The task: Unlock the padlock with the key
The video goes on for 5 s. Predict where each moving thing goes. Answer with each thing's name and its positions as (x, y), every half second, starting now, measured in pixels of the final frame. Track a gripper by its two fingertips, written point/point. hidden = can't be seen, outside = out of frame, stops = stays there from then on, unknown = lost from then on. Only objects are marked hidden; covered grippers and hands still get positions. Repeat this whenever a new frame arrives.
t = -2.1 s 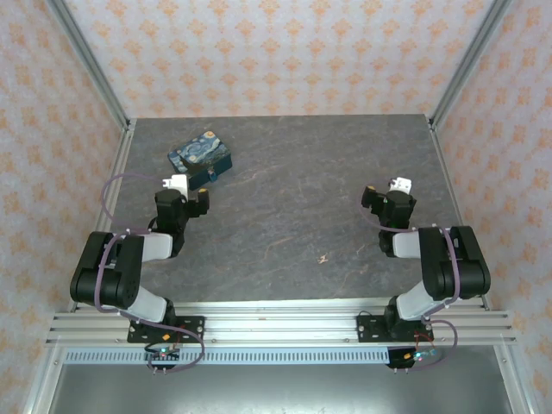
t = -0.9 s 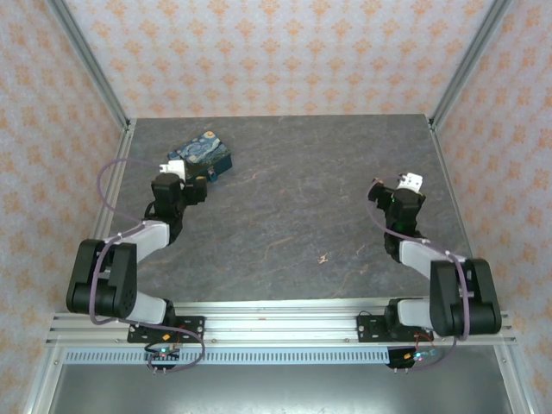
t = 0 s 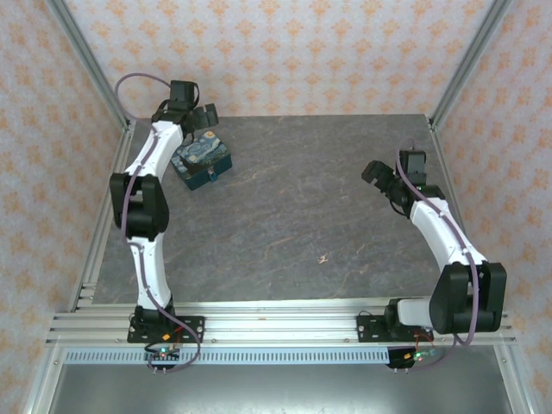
Starry Night tin box: (201, 160) (201, 160) (223, 181) (238, 202) (239, 202) (250, 203) (283, 205) stops
small blue padlock: (212, 177) (212, 177) (229, 203) (240, 225) (240, 225) (250, 225) (282, 228) stops
robot's left gripper: (180, 122)/(208, 115) (191, 138)/(217, 131) (222, 156)/(247, 149) (233, 153)/(259, 145) (189, 194)/(216, 182) (222, 202)/(249, 194) (257, 197)/(284, 191) (241, 195)/(268, 186) (222, 203)/(249, 190) (218, 208)/(245, 195) (224, 199)/(253, 190)
robot's right gripper: (371, 173)/(396, 190) (377, 193)/(405, 208) (363, 190)/(387, 208) (333, 197)/(350, 211) (319, 198)/(337, 211) (319, 198)/(336, 211) (319, 191)/(336, 204) (309, 190)/(323, 205) (299, 181)/(310, 197) (300, 178)/(310, 195) (321, 208)/(336, 220)

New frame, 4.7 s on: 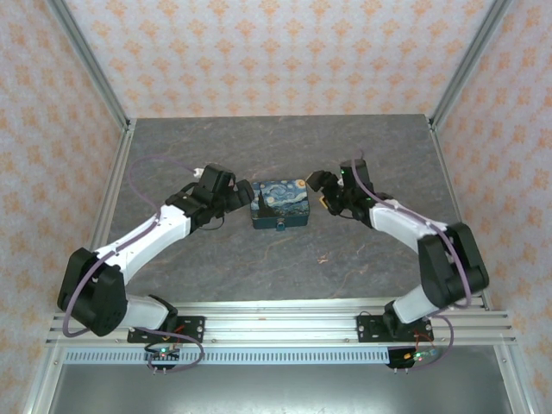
small metal keys: (323, 259) (323, 259) (323, 259) (323, 259) (323, 259) hidden hidden hidden (307, 233) (291, 211) (277, 192)
robot's left gripper: (219, 204)/(246, 191) (225, 200)/(254, 191) (226, 200)/(255, 192) (226, 200)/(255, 192) (227, 200)/(256, 193) (228, 201)/(257, 194) (228, 202)/(256, 195) (228, 202)/(257, 194) (233, 203)/(261, 195) (255, 190)/(275, 183) (262, 173)/(272, 167)
robot's right gripper: (309, 182)/(321, 198) (321, 228)/(339, 237) (319, 246)/(336, 252) (316, 249)/(333, 254) (308, 252)/(325, 255) (306, 254)/(321, 257) (316, 256)/(321, 257) (317, 256)/(317, 256) (308, 230)/(308, 230) (295, 211)/(295, 211) (278, 188)/(278, 188)

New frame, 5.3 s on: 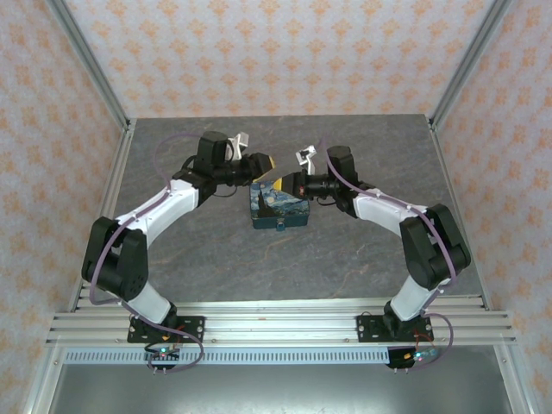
small metal keys: (273, 187) (273, 182) (273, 179) (273, 177) (273, 176) (273, 177) (273, 178) (272, 177) (268, 166) stops
robot's left gripper: (267, 170)/(274, 165) (272, 169)/(277, 164) (275, 169)/(278, 165) (277, 168)/(279, 166) (278, 165)/(279, 165) (278, 164)/(278, 164) (275, 170)/(275, 170) (270, 164)/(270, 164) (262, 154)/(262, 154) stops
robot's right gripper: (275, 186)/(275, 186) (275, 181)/(275, 181) (275, 176)/(275, 176) (275, 176)/(275, 176) (276, 173)/(276, 173) (276, 170)/(277, 172) (286, 168)/(292, 175) (306, 162)/(308, 174) (287, 147)/(286, 157) (276, 147)/(275, 156) (269, 152)/(268, 159)

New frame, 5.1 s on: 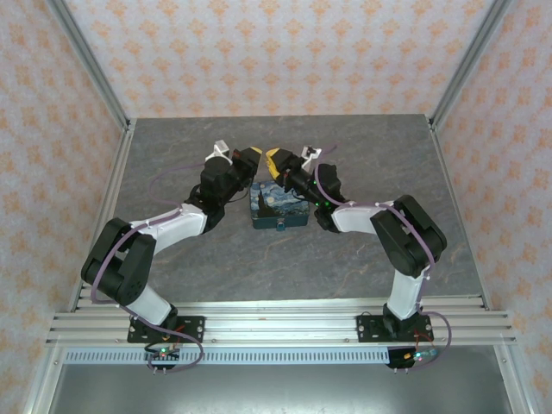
Starry Night tin box: (279, 204) (279, 204) (279, 204) (279, 204) (279, 204) (279, 204) (279, 204) (279, 201) (280, 198) (281, 195) (282, 193)
small metal keys: (266, 163) (265, 163) (264, 164) (273, 179) (290, 201) (305, 202) (309, 199) (304, 196) (301, 193) stops
robot's left gripper: (260, 151)/(260, 151) (260, 152)/(260, 152) (260, 153)/(260, 153) (252, 161)/(259, 145) (240, 194)/(259, 180) (261, 242)/(284, 241) (265, 237)/(287, 237) (264, 229)/(286, 228) (273, 221)/(294, 221) (282, 217)/(300, 218) (286, 215)/(303, 215)
robot's right gripper: (268, 153)/(268, 160) (265, 158)/(265, 161) (265, 160)/(265, 160) (275, 177)/(275, 177) (294, 201)/(294, 201) (312, 200)/(312, 200) (316, 196)/(316, 196) (308, 196)/(308, 196) (304, 192)/(304, 192) stops

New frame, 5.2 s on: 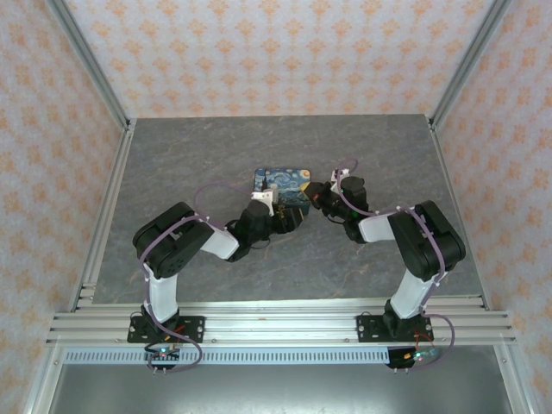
small metal keys: (298, 189) (298, 189) (298, 188) (298, 188) (298, 187) (298, 187) (298, 187) (298, 187) (297, 187) (297, 207) (298, 226)
robot's left gripper: (286, 215)/(301, 213) (284, 214)/(296, 210) (289, 215)/(299, 212) (287, 214)/(295, 210) (288, 216)/(294, 213) (284, 215)/(291, 211) (284, 216)/(289, 212) stops
robot's right gripper: (303, 188)/(303, 188) (303, 188)/(303, 188) (302, 187)/(302, 187) (302, 187)/(302, 187) (302, 186)/(302, 186) (302, 186)/(302, 186) (302, 186)/(302, 186) (302, 185)/(302, 185) (301, 185)/(301, 185) (309, 204)/(309, 204) (302, 227)/(302, 227)

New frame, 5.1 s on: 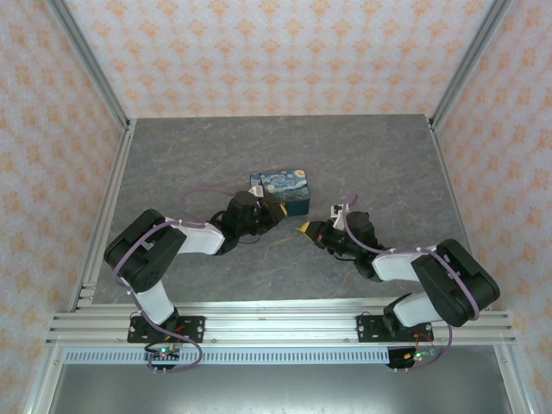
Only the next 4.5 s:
small metal keys: (298, 230) (302, 222) (304, 216) (301, 214) (298, 211) (296, 209) stops
robot's right gripper: (303, 228)/(303, 228) (306, 221)/(306, 221) (309, 213)/(309, 213) (306, 210)/(306, 210) (301, 206)/(301, 206) stops

